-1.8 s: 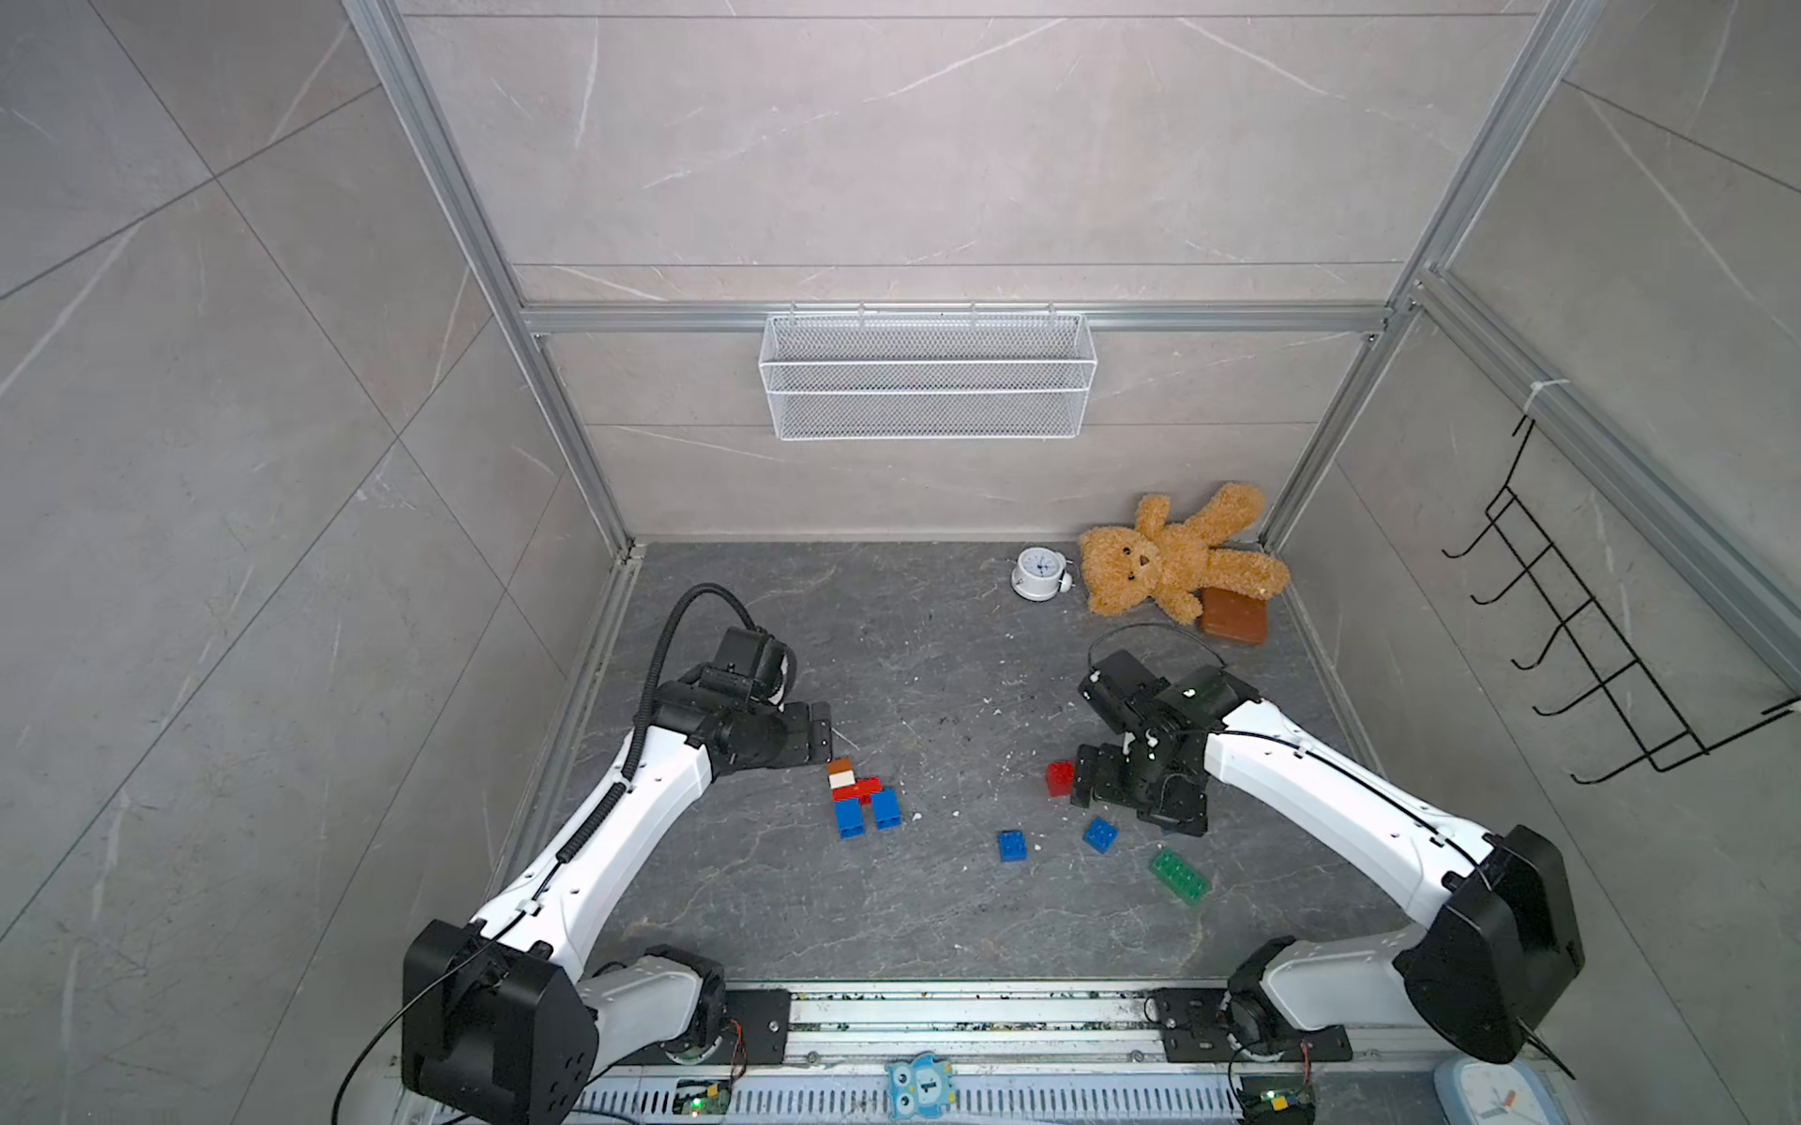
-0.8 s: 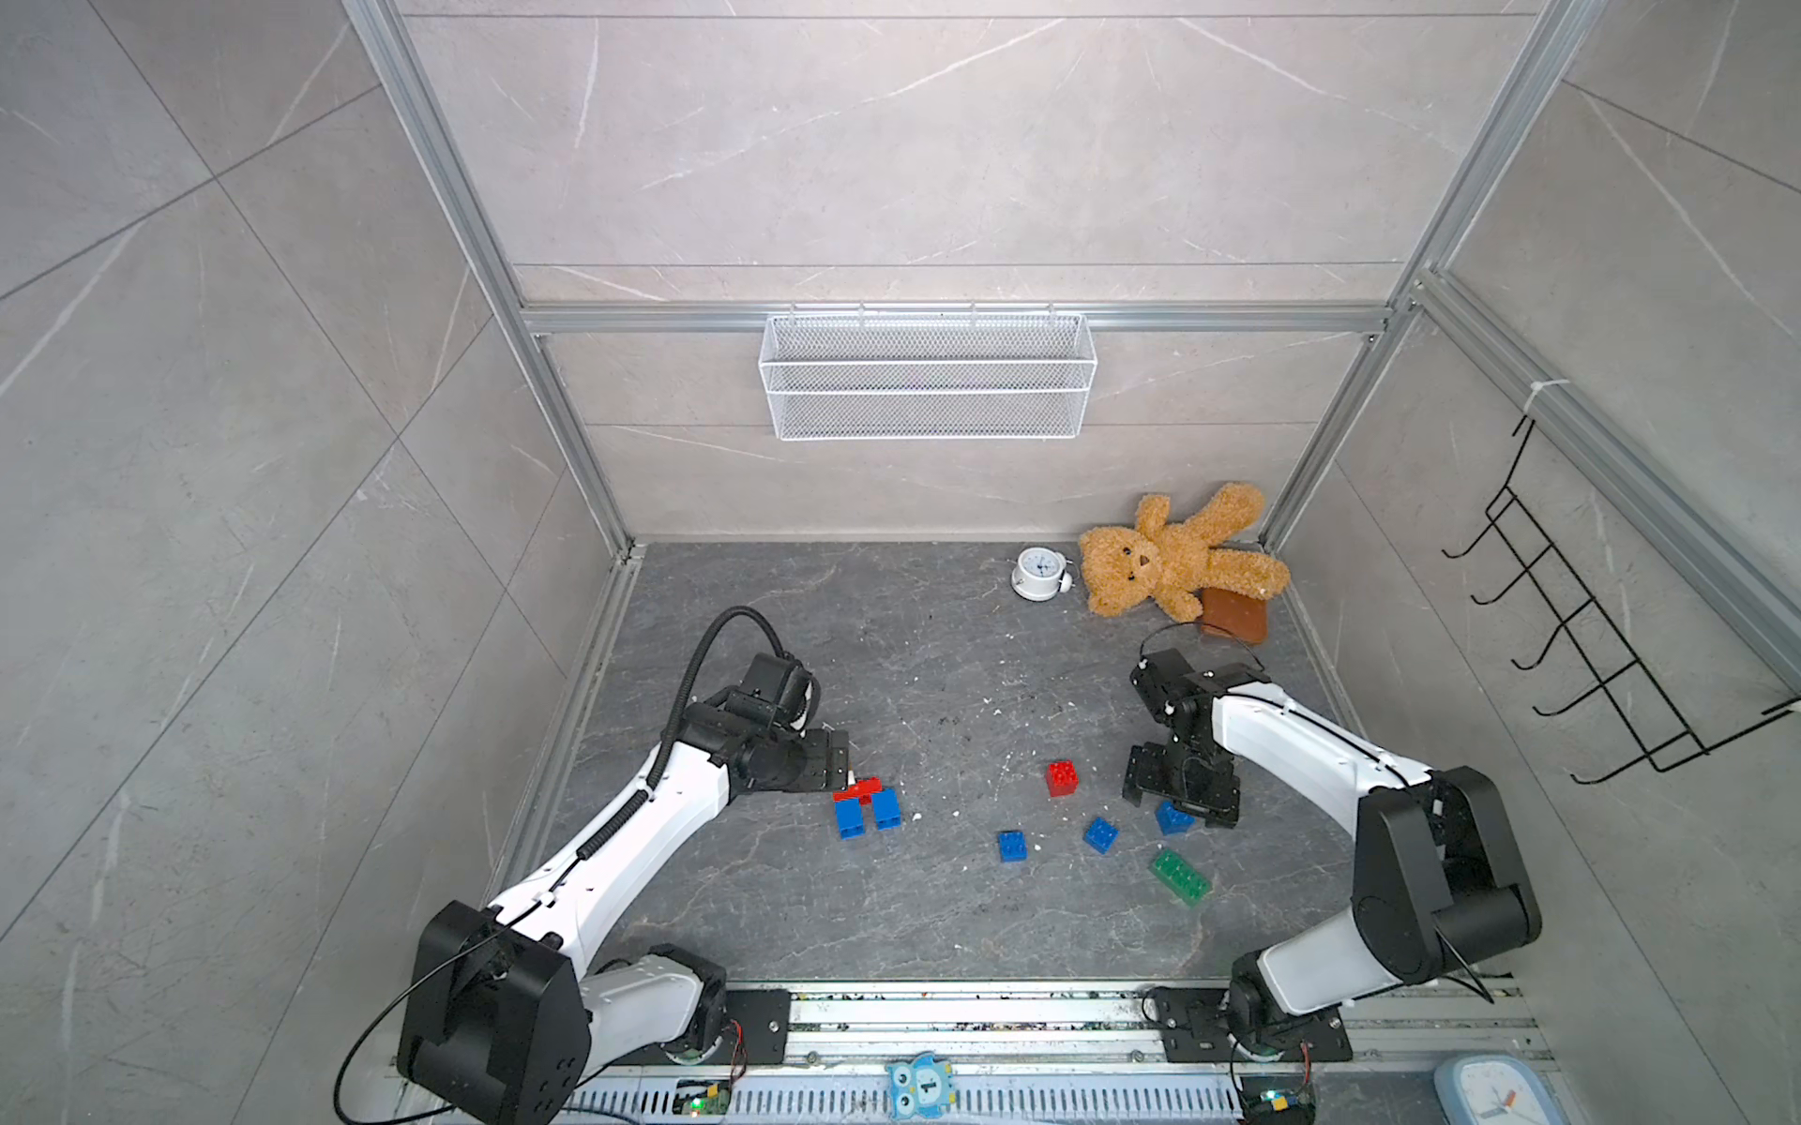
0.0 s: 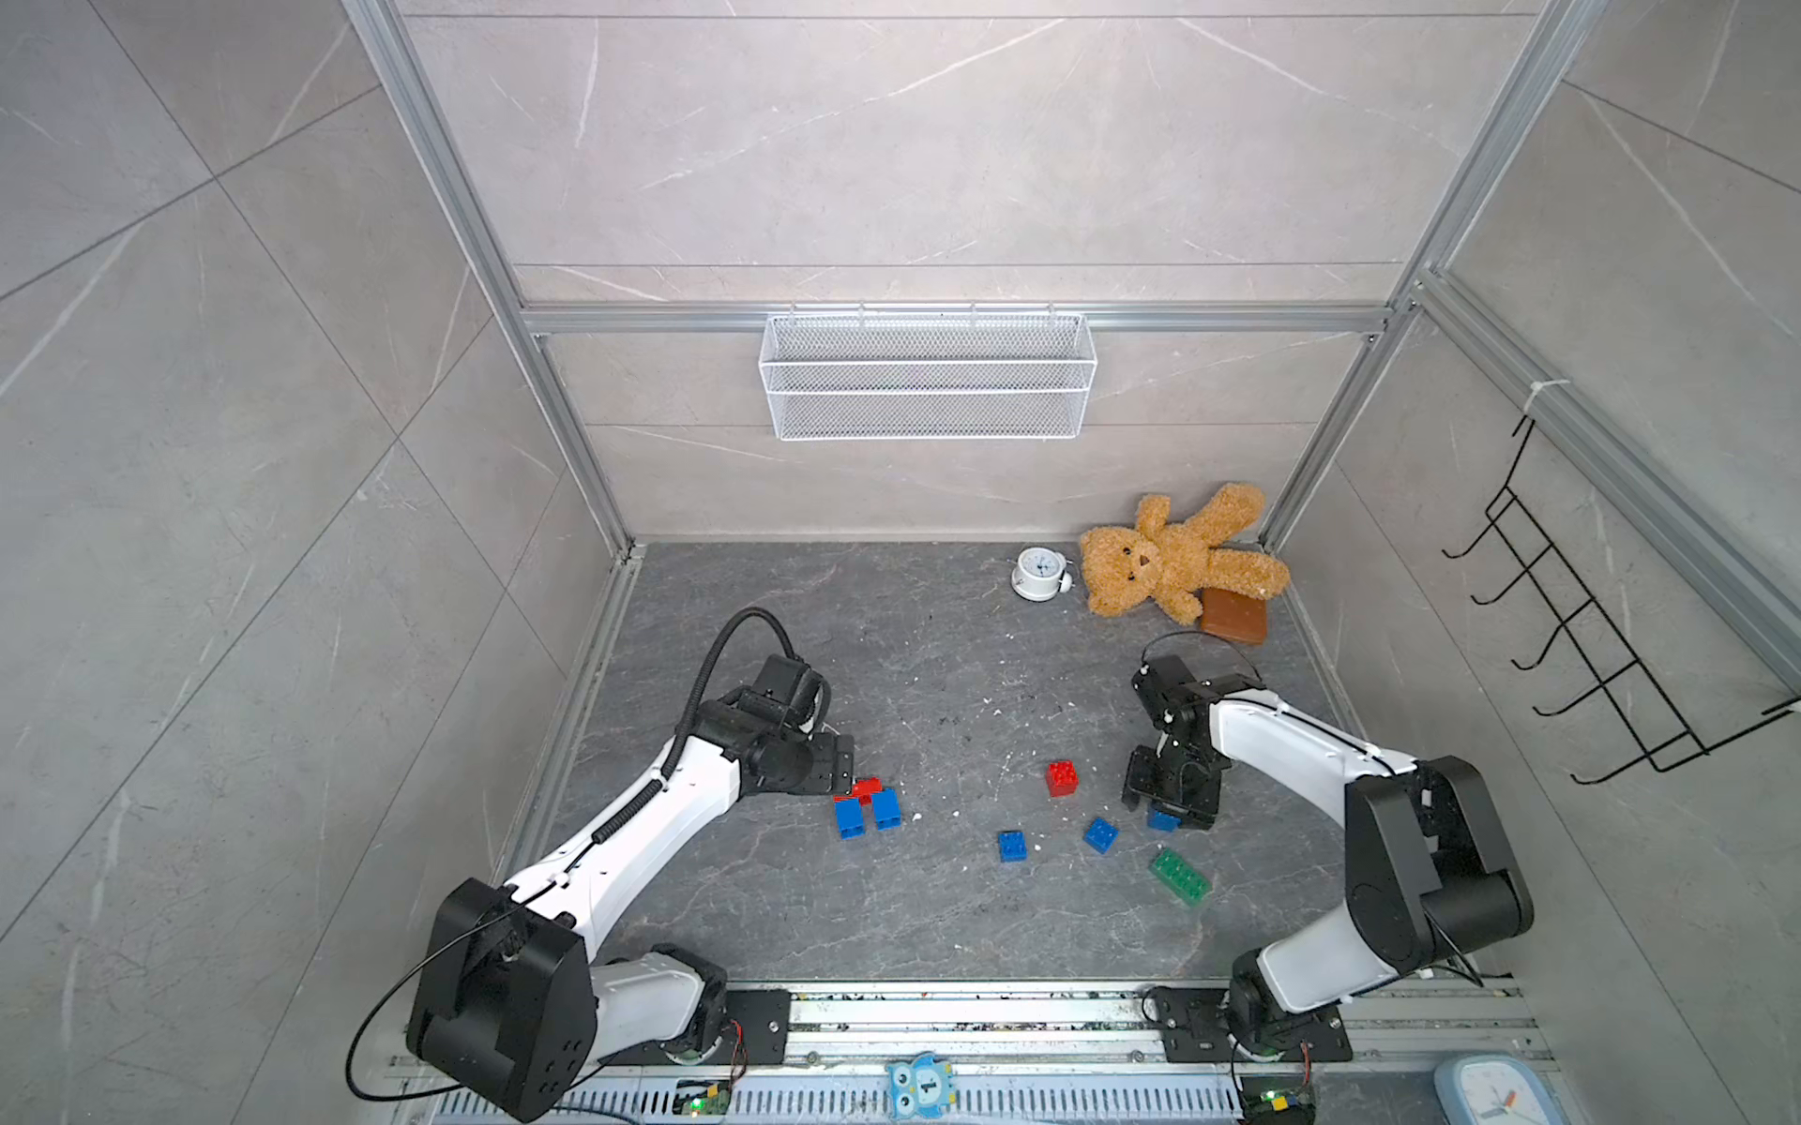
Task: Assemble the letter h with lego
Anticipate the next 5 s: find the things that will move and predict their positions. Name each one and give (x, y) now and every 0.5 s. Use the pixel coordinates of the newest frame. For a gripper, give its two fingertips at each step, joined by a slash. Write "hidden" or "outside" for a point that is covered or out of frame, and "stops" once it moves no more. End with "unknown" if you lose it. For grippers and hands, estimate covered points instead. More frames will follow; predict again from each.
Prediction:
small blue lego brick: (1162, 816) (1162, 816) (1157, 796) (1140, 785) (1124, 775) stops
robot's right gripper: (1132, 808)/(1178, 824) (1145, 811)/(1180, 822) (1142, 794)/(1168, 799) (1110, 770)/(1134, 770) (1096, 775)/(1137, 776) (1121, 757)/(1196, 783) (1138, 853)/(1212, 901) (1142, 859)/(1207, 905) (1154, 865)/(1211, 906) (1160, 865)/(1206, 897) (1144, 790)/(1194, 811)

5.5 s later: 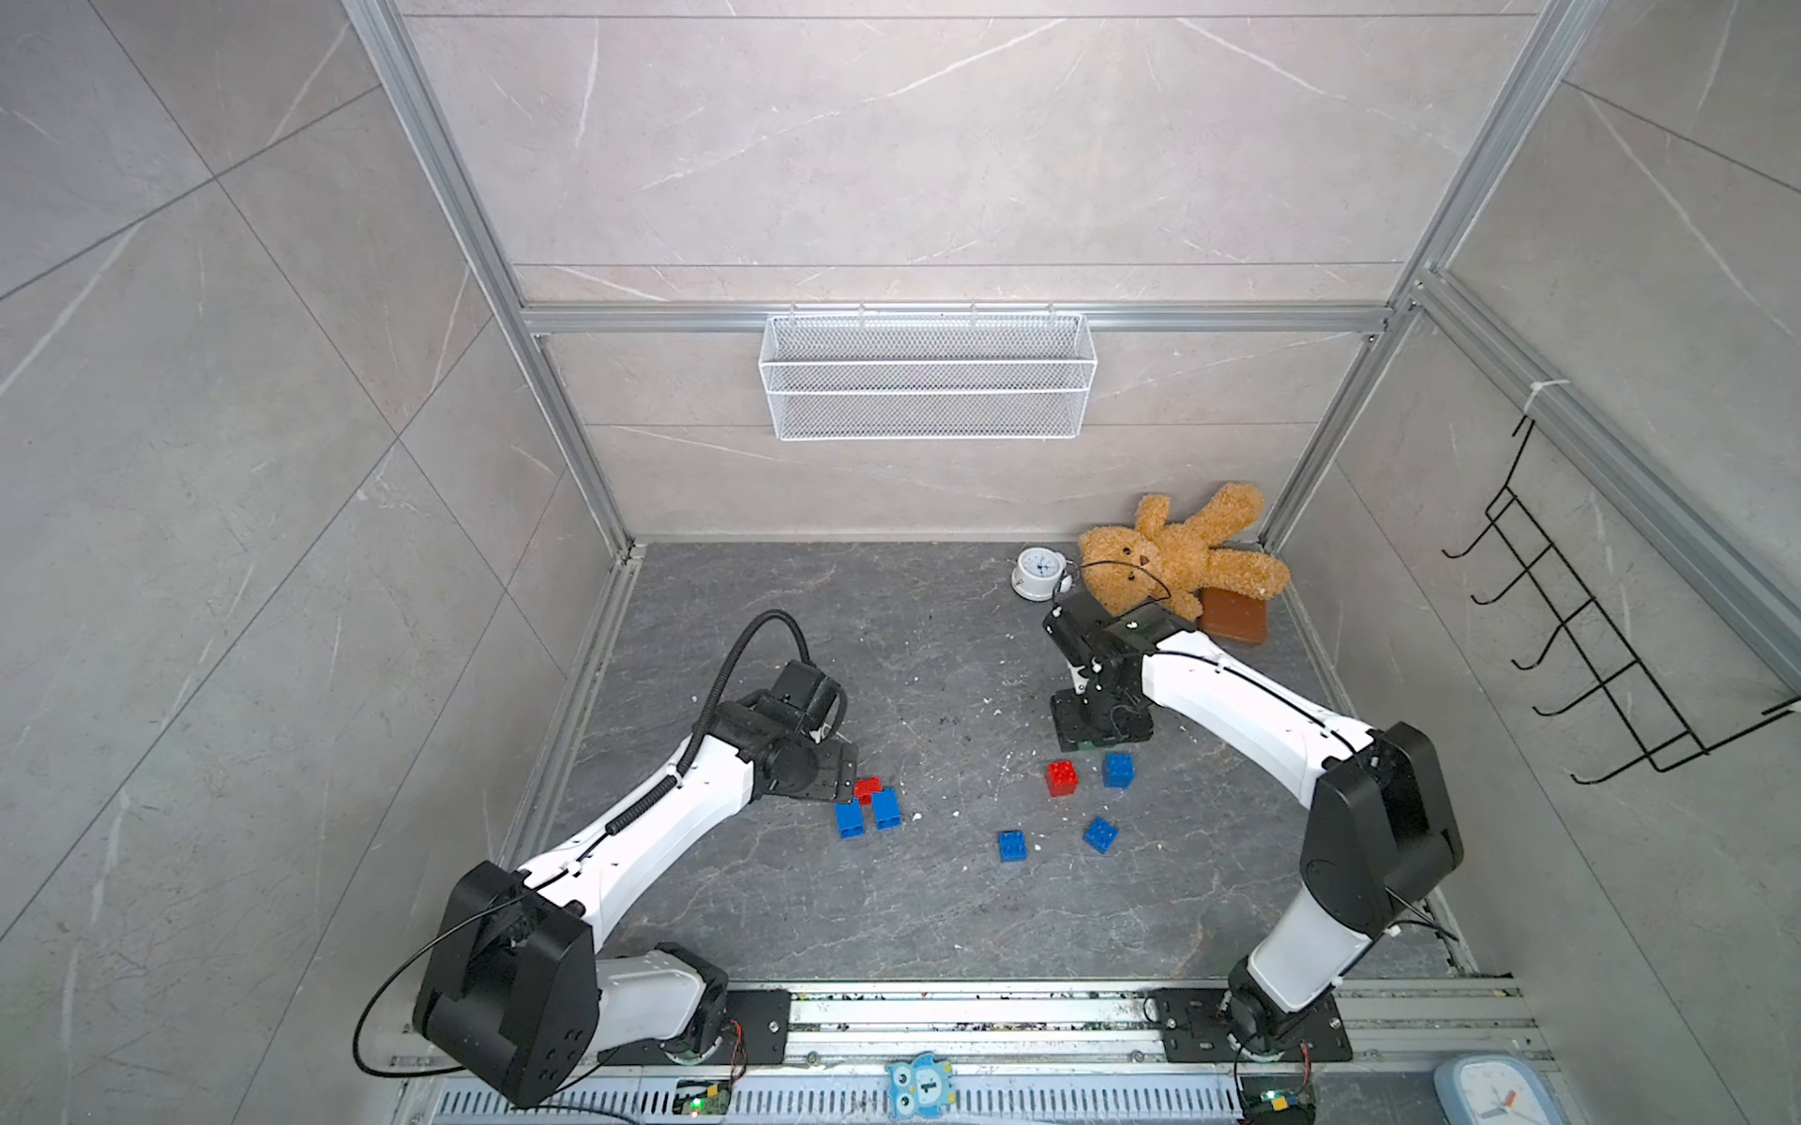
robot's right gripper: (1066, 743)/(1112, 737) (1054, 756)/(1097, 744) (1049, 771)/(1091, 759) (1051, 772)/(1094, 759) stops

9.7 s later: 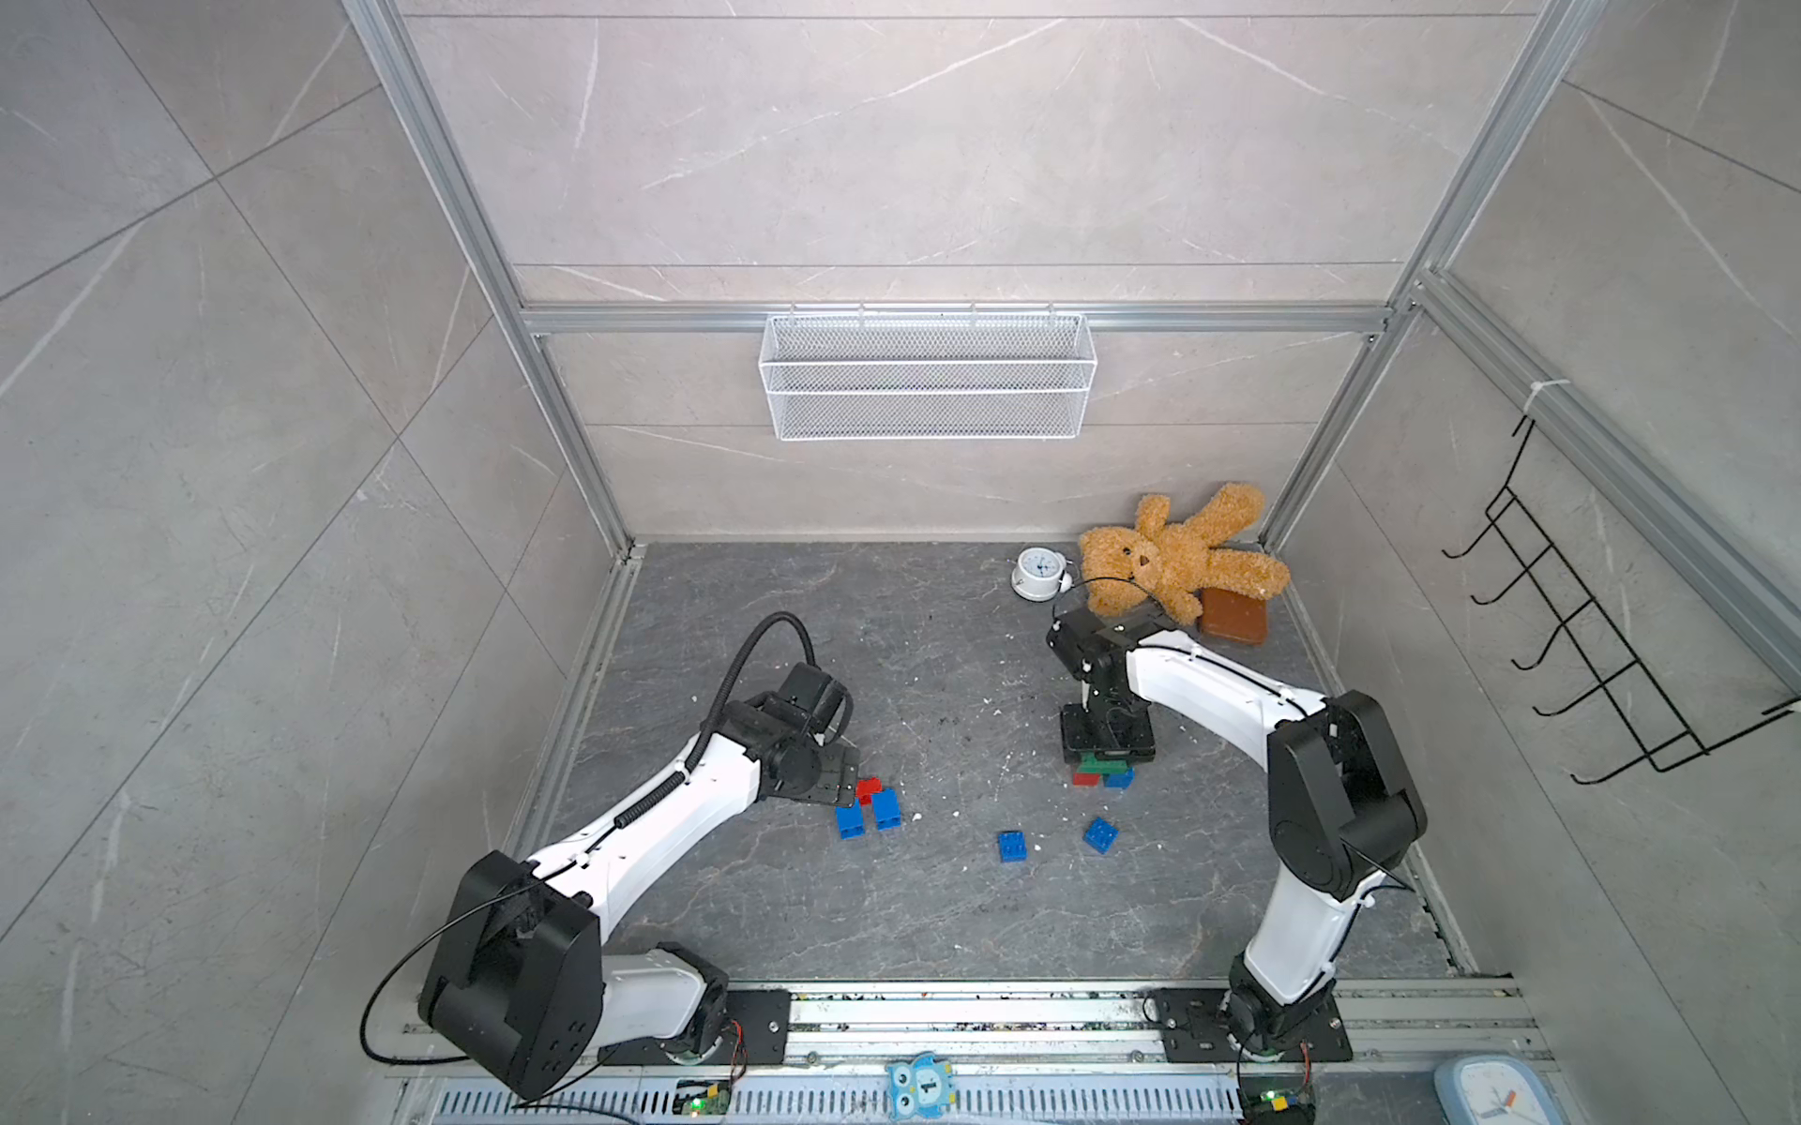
robot's right gripper: (1076, 767)/(1122, 766) (1075, 767)/(1121, 766) (1069, 764)/(1116, 764) (1070, 768)/(1116, 768) (1070, 768)/(1116, 768) (1068, 765)/(1114, 765) (1059, 766)/(1106, 765) (1045, 773)/(1104, 770) (1047, 760)/(1120, 757) (1080, 840)/(1148, 856) (1064, 827)/(1118, 847)

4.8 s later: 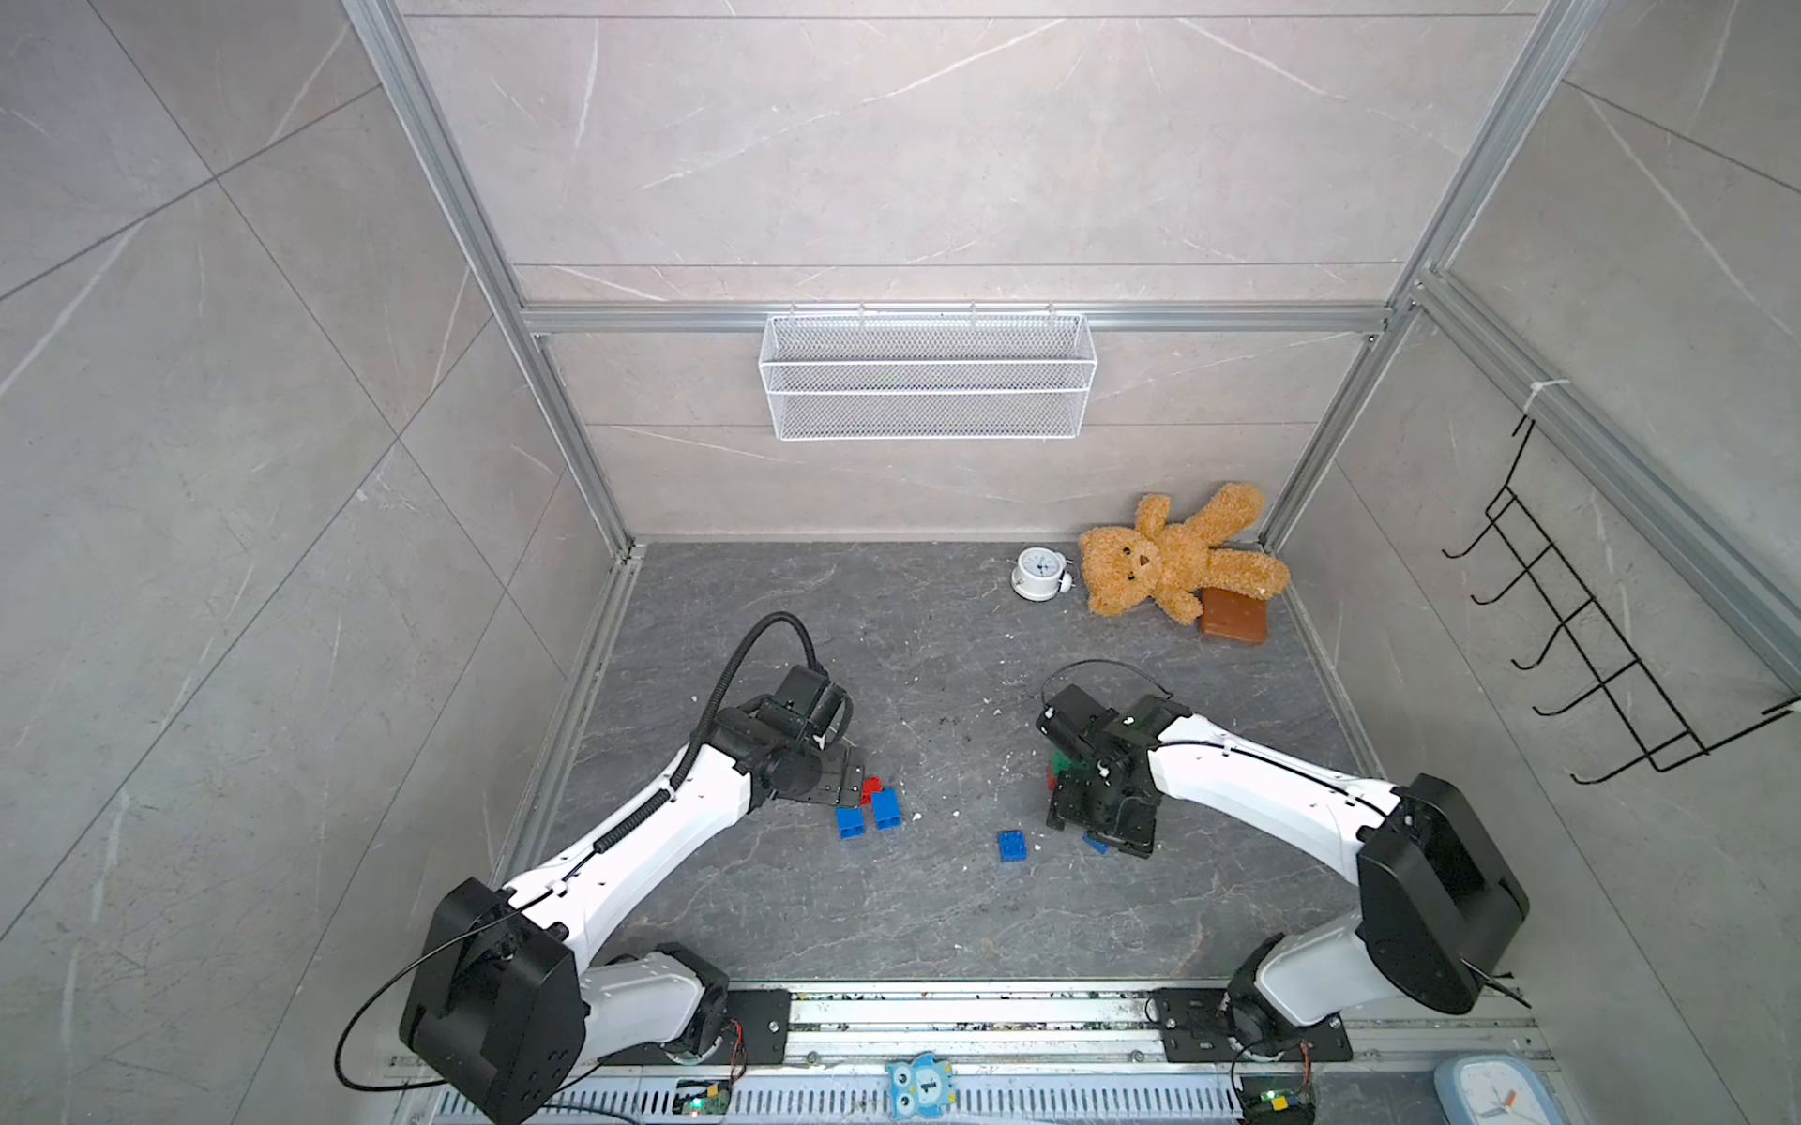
small blue lego brick: (1100, 835) (1100, 835) (1098, 819) (1087, 784) (1077, 756) stops
robot's right gripper: (1063, 828)/(1119, 847) (1075, 828)/(1118, 848) (1086, 834)/(1111, 845) (1089, 810)/(1113, 815) (1050, 766)/(1073, 766) (1054, 764)/(1077, 764) stops

